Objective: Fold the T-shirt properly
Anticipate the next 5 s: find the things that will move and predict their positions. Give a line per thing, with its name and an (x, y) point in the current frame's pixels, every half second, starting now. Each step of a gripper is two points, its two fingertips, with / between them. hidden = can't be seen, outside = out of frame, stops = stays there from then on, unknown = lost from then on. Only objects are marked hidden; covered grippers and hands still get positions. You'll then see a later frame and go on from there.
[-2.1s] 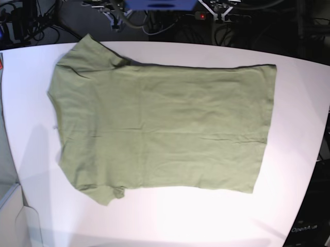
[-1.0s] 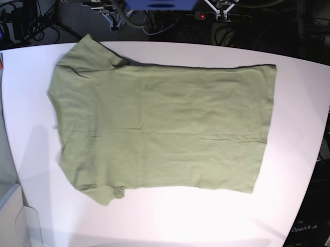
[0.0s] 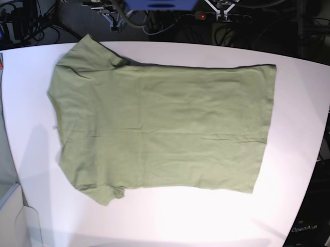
robot's left gripper: (216, 2)/(214, 2) (215, 4)/(213, 3) (215, 4)/(213, 3) (217, 4)/(216, 4) (216, 4)/(215, 3) (216, 4)/(215, 3) (218, 4)/(213, 3) (224, 5)/(206, 3) (221, 5)/(209, 4) (216, 8)/(215, 8) (216, 8)/(215, 8)
robot's right gripper: (131, 10)/(114, 9) (128, 16)/(111, 15) (127, 17)/(111, 15) (119, 14)/(119, 14) (119, 10)/(119, 10) (119, 10)/(119, 10) (128, 7)/(109, 5) (125, 7)/(107, 6) (126, 7)/(107, 6) (116, 8)/(116, 8) (116, 8)/(116, 8)

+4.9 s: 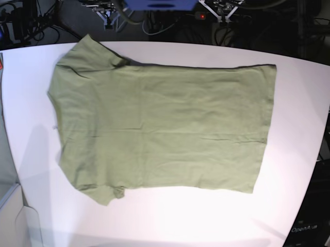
robot's left gripper: (216, 8)/(215, 8) (216, 8)/(215, 8) (216, 8)/(214, 8) (225, 9)/(205, 7) (216, 8)/(214, 8) (215, 8)/(215, 8) (216, 8)/(215, 8) (217, 8)/(216, 8) (217, 14)/(216, 14) (216, 12)/(216, 12) (216, 6)/(216, 6)
robot's right gripper: (116, 8)/(116, 8) (116, 8)/(116, 8) (116, 8)/(116, 8) (127, 9)/(106, 7) (115, 8)/(115, 8) stops

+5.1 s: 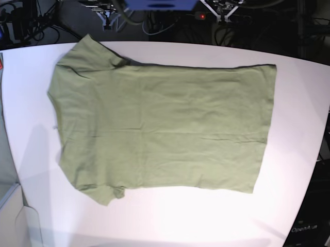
robot's left gripper: (216, 7)/(216, 7) (216, 12)/(215, 11) (216, 20)/(215, 20) (217, 28)/(216, 28) (216, 26)/(216, 26) (221, 17)/(220, 17) (224, 8)/(224, 8) (226, 12)/(225, 12) (247, 48)/(246, 48) (271, 68)/(270, 68) (277, 81)/(276, 81)
robot's right gripper: (117, 9)/(116, 9) (120, 13)/(120, 13) (119, 13)/(119, 13) (108, 15)/(108, 15) (110, 7)/(110, 7) (92, 0)/(92, 0) (75, 4)/(75, 4) (58, 24)/(58, 24) (68, 51)/(60, 51) (83, 59)/(62, 57) (77, 59)/(58, 55)

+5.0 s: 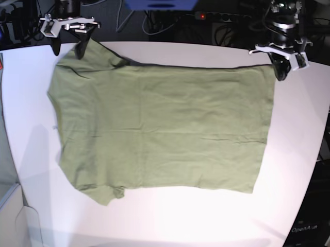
robot's left gripper: (277, 81)/(276, 81) (285, 85)/(284, 86) (289, 86)/(288, 86) (289, 86)/(288, 86) (288, 87)/(287, 88) (287, 84)/(286, 84) (285, 82)/(284, 82) (281, 72)/(280, 72) (283, 70)/(274, 73) (288, 72)/(273, 76) (284, 68)/(267, 74)
robot's right gripper: (77, 59)/(58, 55) (83, 57)/(66, 51) (88, 56)/(73, 51) (80, 54)/(80, 53) (74, 63)/(74, 63) (78, 67)/(77, 67) stops

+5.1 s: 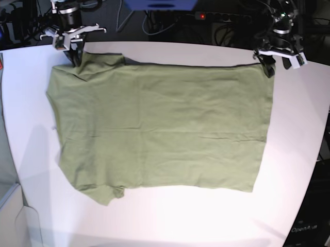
green T-shirt: (155, 125) (155, 125) (155, 125) (155, 125) (157, 131) (158, 141) (159, 143) (160, 146) (161, 148) stops
robot's left gripper: (283, 70)/(266, 76) (269, 76)/(266, 77) (262, 80)/(262, 80) (262, 81)/(261, 81) (265, 103)/(264, 103) (274, 114)/(273, 114) (286, 123)/(285, 124) (286, 131)/(285, 132) (280, 146)/(279, 147) (281, 142)/(280, 143) (273, 155)/(272, 155)
robot's right gripper: (77, 67)/(76, 67) (78, 68)/(77, 68) (79, 67)/(78, 67) (74, 72)/(72, 72) (68, 97)/(67, 97) (64, 122)/(63, 122) (68, 143)/(67, 143) (77, 142)/(76, 142) (79, 144)/(78, 144) (78, 150)/(77, 150) (81, 150)/(80, 151)

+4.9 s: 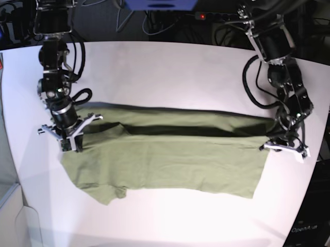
green T-shirt: (160, 150) (160, 151) (160, 151) (160, 151) (159, 151) (157, 150) (153, 143) (154, 127) (154, 107) (153, 96) (153, 96)
robot's left gripper: (277, 151)/(276, 151) (273, 155)/(272, 156) (283, 151)/(268, 159) (272, 145)/(268, 147) (268, 144)/(268, 144) (255, 139)/(255, 139) (257, 123)/(256, 123) (255, 104)/(255, 104) (256, 78)/(255, 78) (261, 74)/(261, 74) (267, 79)/(266, 79)
robot's right gripper: (81, 151)/(80, 151) (81, 151)/(80, 151) (89, 149)/(72, 151) (81, 144)/(79, 144) (82, 131)/(81, 131) (79, 128)/(79, 128) (72, 117)/(72, 117) (73, 99)/(72, 99) (72, 78)/(72, 78) (67, 68)/(67, 69) (66, 78)/(66, 78)

